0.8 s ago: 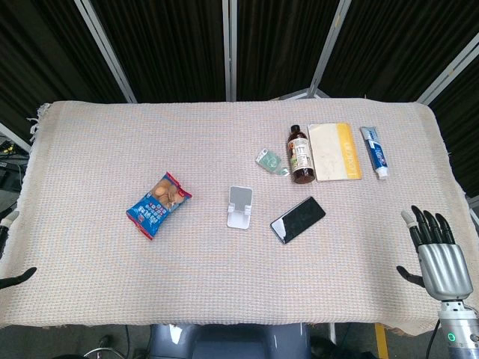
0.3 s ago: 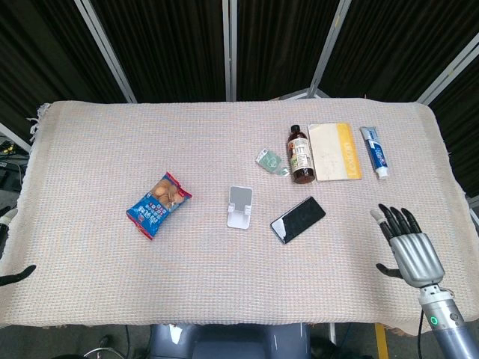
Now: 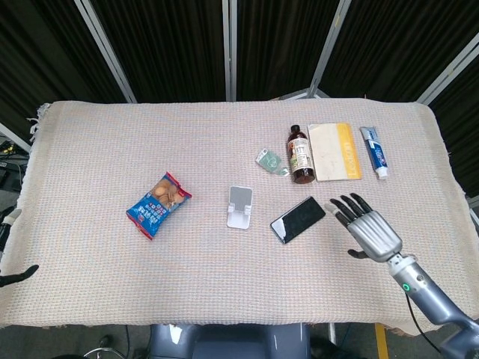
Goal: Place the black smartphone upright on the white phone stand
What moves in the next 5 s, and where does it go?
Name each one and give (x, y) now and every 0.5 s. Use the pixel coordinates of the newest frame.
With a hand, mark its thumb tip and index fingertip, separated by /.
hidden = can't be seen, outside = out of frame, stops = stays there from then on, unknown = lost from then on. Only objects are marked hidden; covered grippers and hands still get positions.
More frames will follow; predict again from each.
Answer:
black smartphone: (298, 220) (298, 220) (298, 220) (300, 221) (305, 206) (285, 182) (246, 189) (249, 185) (247, 189) stops
left robot hand: (38, 266)/(20, 210) (36, 263)/(17, 209) (37, 261)/(19, 208) (37, 262)/(19, 209) (36, 262)/(16, 208) (31, 262)/(11, 207) stops
right robot hand: (349, 251)/(326, 205) (313, 239)/(278, 210) (308, 233)/(278, 213) (306, 232)/(281, 218) (311, 218)/(287, 205) (299, 187)/(264, 186) (263, 191)/(230, 188) (264, 185)/(234, 181) (262, 189)/(232, 185) (260, 190)/(227, 187) (262, 189)/(226, 185)

